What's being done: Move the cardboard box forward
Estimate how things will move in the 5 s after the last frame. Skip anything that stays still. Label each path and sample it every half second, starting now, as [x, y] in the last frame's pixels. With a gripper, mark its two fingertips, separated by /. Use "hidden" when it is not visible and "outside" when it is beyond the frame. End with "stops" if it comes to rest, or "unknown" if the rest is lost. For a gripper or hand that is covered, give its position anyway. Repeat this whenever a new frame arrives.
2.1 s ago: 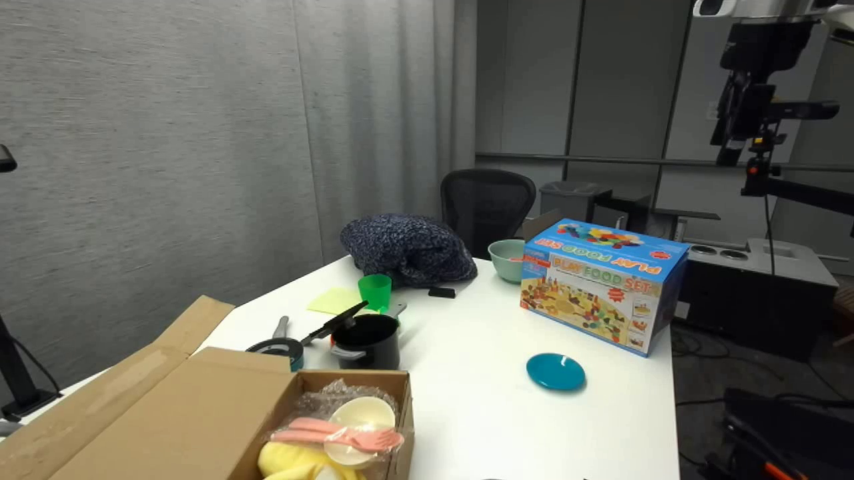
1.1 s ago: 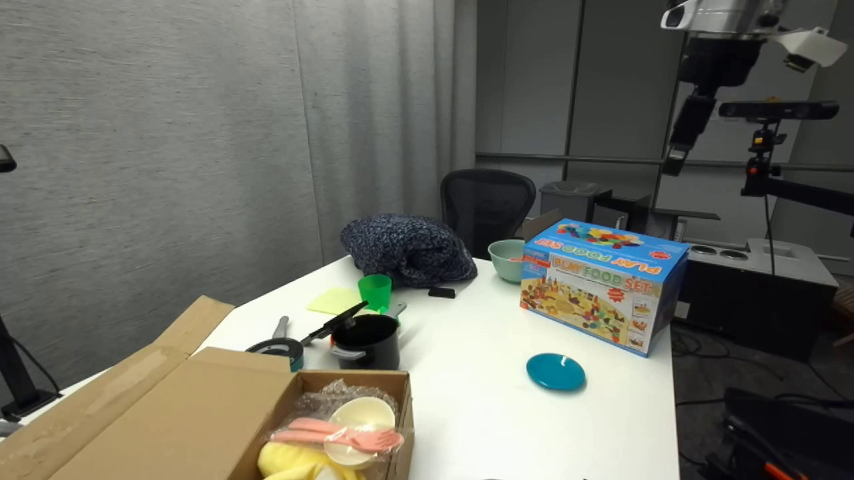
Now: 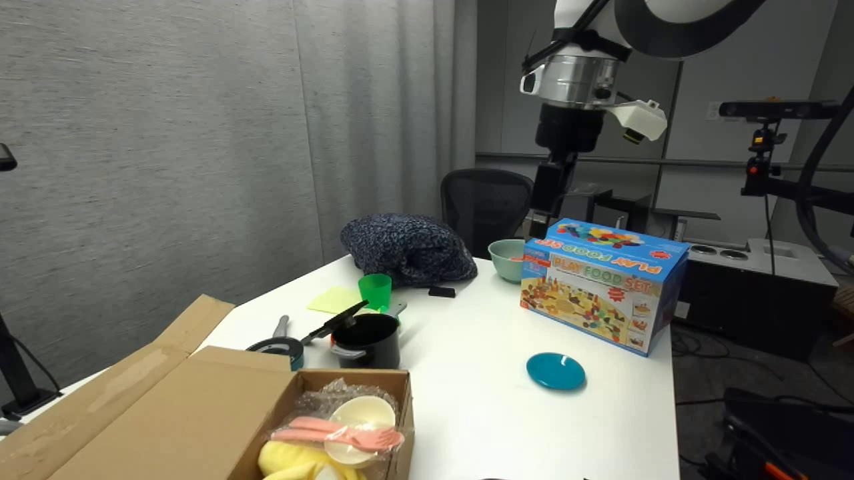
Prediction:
open cardboard box: [254, 433] [254, 433] [254, 433] [254, 433] [254, 433] [254, 433] [254, 433] [246, 431] [218, 440] [200, 446] [201, 447]
yellow plush banana: [306, 471] [306, 471] [306, 471] [306, 471] [306, 471] [306, 471] [306, 471] [298, 472] [259, 479] hidden hidden
cream bowl: [359, 431] [359, 431] [359, 431] [359, 431] [359, 431] [359, 431] [359, 431] [354, 434] [314, 444] [301, 464] [305, 475]
wrapped pink utensils: [338, 435] [338, 435] [338, 435] [338, 435] [338, 435] [338, 435] [338, 435] [332, 438] [300, 447] [270, 467] [260, 476]
gripper: [551, 216]/[538, 236] [534, 252]/[504, 268] [458, 277]/[424, 299] [430, 305]/[392, 332] [437, 304]/[393, 326] [437, 322]/[385, 328] [452, 356]/[398, 363] [448, 380]/[396, 399] [388, 388]/[328, 405] [364, 407]/[299, 427] [387, 430]/[326, 459]

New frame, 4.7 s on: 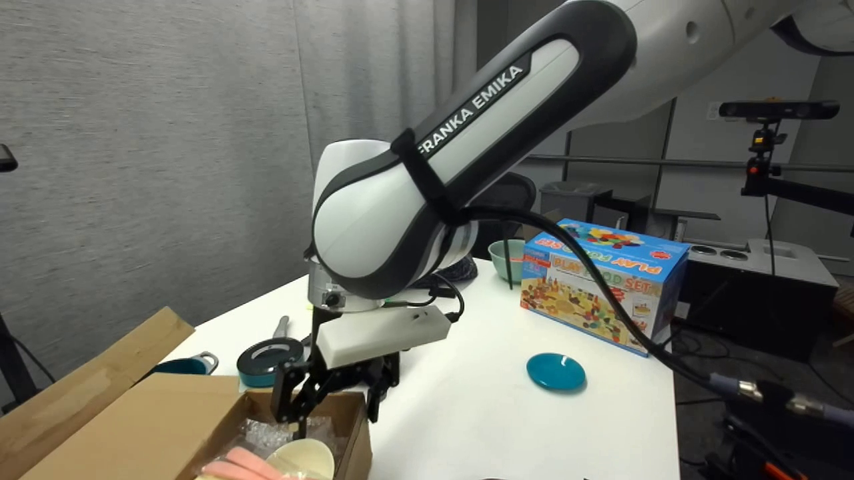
open cardboard box: [195, 448] [204, 447] [215, 462] [239, 447] [246, 409] [277, 392] [332, 391] [390, 391] [459, 393] [507, 394] [517, 394]
yellow plush banana: hidden hidden hidden [303, 473] [328, 441] [377, 424] [440, 421] [501, 417] [549, 411] [582, 409] [584, 415]
cream bowl: [296, 471] [309, 477] [339, 475] [357, 449] [380, 397] [428, 378] [491, 386] [550, 390] [590, 379] [617, 376] [619, 387]
wrapped pink utensils: [260, 473] [260, 477] [303, 473] [332, 442] [355, 393] [402, 372] [468, 373] [529, 372] [570, 366] [598, 366] [600, 379]
gripper: [369, 418]/[303, 443] [389, 437]/[341, 462] [391, 445]/[377, 453] [406, 422]/[400, 425] [415, 367]/[408, 369] [408, 309]/[402, 308] [468, 333]/[462, 331] [572, 380]/[565, 379] [628, 364]/[620, 364] [654, 353]/[646, 354] [648, 342]/[605, 350]

